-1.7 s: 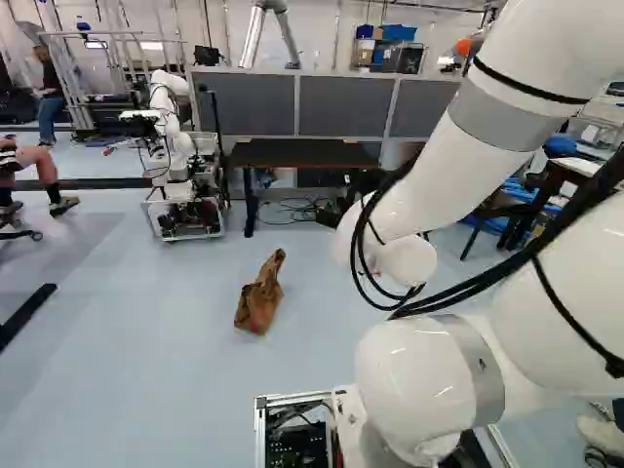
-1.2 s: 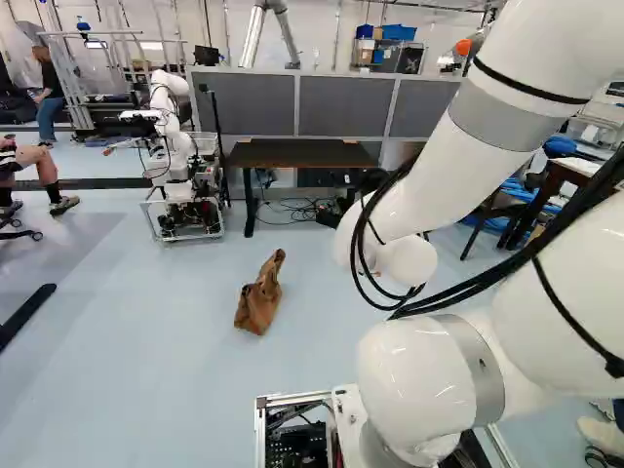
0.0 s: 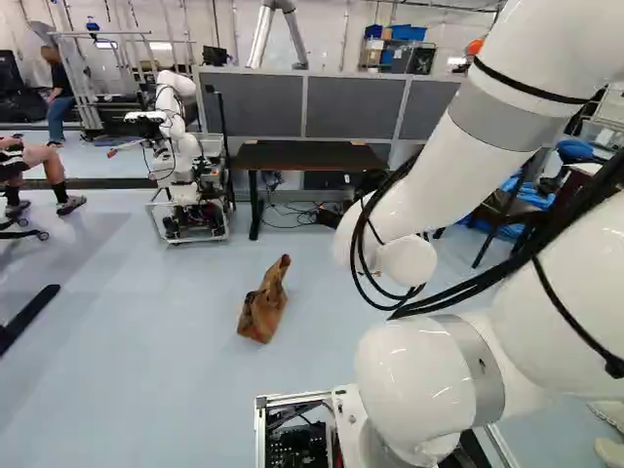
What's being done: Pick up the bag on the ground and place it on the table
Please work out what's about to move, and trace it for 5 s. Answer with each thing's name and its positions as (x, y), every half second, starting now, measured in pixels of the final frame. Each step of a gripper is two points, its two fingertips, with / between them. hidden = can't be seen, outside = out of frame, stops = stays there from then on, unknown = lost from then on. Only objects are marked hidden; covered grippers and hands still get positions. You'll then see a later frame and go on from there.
brown paper bag: (263, 304) (279, 310) (295, 316) (309, 325) (313, 336) stops
robot's right gripper: (323, 210)/(365, 208) (323, 210)/(365, 208) (323, 210)/(365, 208) (323, 210)/(365, 208) (323, 210)/(365, 208) (322, 209)/(365, 208) (321, 207)/(362, 206) (319, 213)/(358, 212) (317, 225)/(355, 225) (315, 237)/(352, 239) (313, 250)/(349, 254)

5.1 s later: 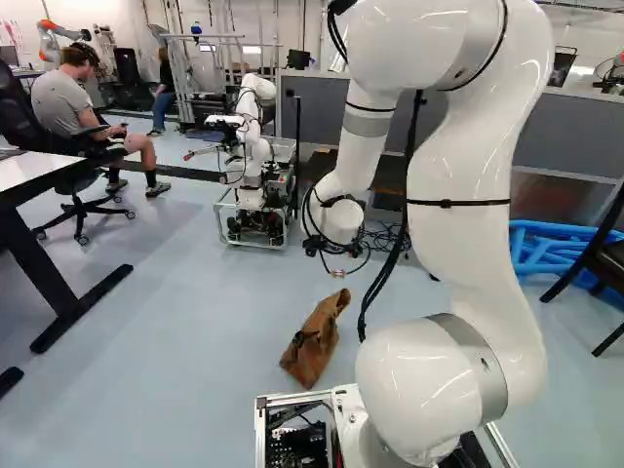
robot's right gripper: (312, 253)/(348, 257) (310, 265)/(345, 271) (309, 278)/(344, 286) (309, 286)/(343, 294) (312, 290)/(345, 298) (313, 295)/(345, 304) (313, 299)/(343, 312) (314, 303)/(341, 320) (313, 308)/(340, 325) (313, 314)/(339, 331) (314, 319)/(336, 334)

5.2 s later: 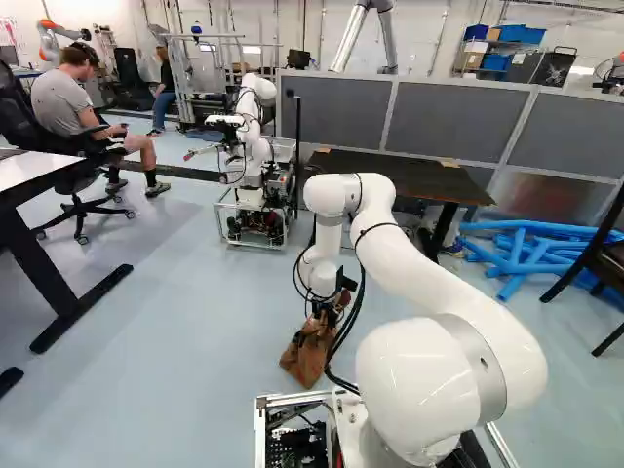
brown paper bag: (314, 342) (316, 345) (320, 344) (321, 342) (320, 339) (320, 336) (320, 334) (320, 332) (321, 330) (321, 328) (321, 325)
robot's right gripper: (317, 322)/(333, 333) (325, 328)/(325, 328) (325, 323)/(326, 323) (326, 318)/(327, 318) (325, 312)/(326, 313) (325, 310)/(326, 310) (325, 306)/(326, 307) (326, 302)/(327, 303) (326, 299)/(327, 300) (327, 294)/(328, 294) (327, 292)/(328, 292)

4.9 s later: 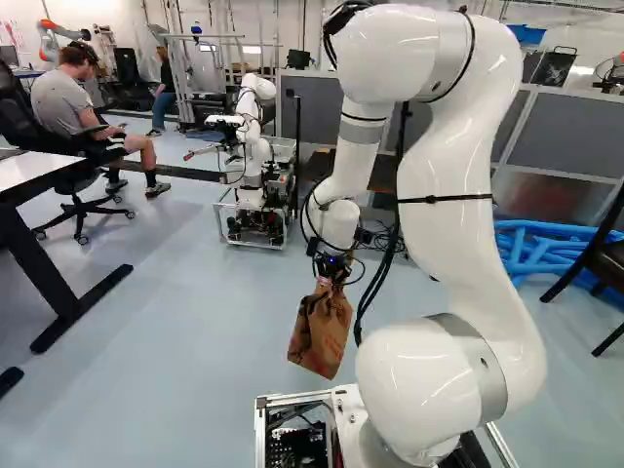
brown paper bag: (321, 326) (321, 322) (322, 315) (326, 305) (328, 296) (331, 287) (331, 277) (329, 271) (324, 266) (320, 256) (319, 243)
robot's right gripper: (327, 292)/(328, 293) (327, 288)/(328, 289) (331, 280)/(332, 281) (336, 269)/(338, 270) (340, 260)/(342, 261) (343, 252)/(344, 253) (345, 243)/(346, 244) (345, 238)/(346, 239) (340, 233)/(341, 234) (335, 224)/(337, 224) (334, 211)/(336, 211)

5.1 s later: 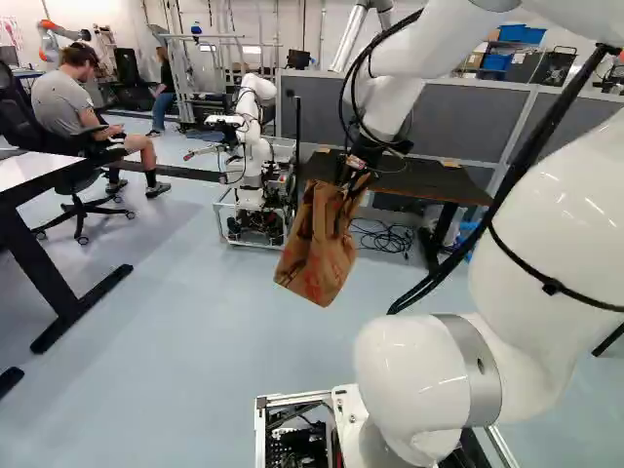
brown paper bag: (319, 241) (319, 241) (317, 241) (321, 240) (323, 241) (319, 241) (320, 240) (321, 238) (320, 231) (318, 217) (317, 205)
robot's right gripper: (335, 209)/(336, 210) (335, 208)/(336, 209) (335, 208)/(336, 209) (335, 208)/(336, 209) (335, 208)/(336, 209) (335, 208)/(336, 209) (334, 208)/(336, 209) (334, 208)/(335, 208) (334, 202)/(335, 203) (333, 187)/(334, 188) (331, 176)/(332, 176)

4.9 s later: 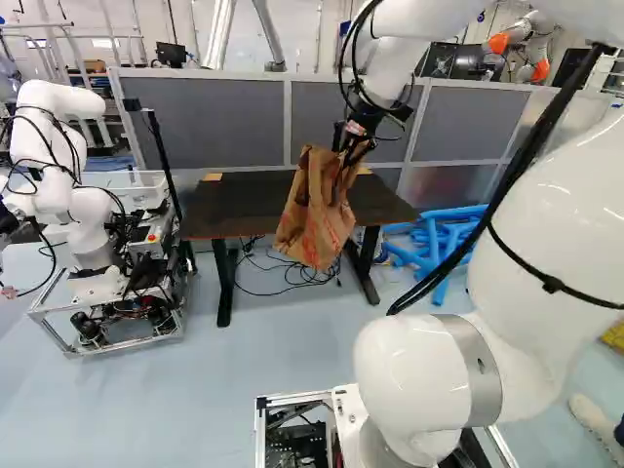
brown paper bag: (317, 206) (316, 202) (315, 197) (314, 193) (313, 193) (312, 194) (311, 194) (314, 196) (316, 200) (325, 207) (330, 214)

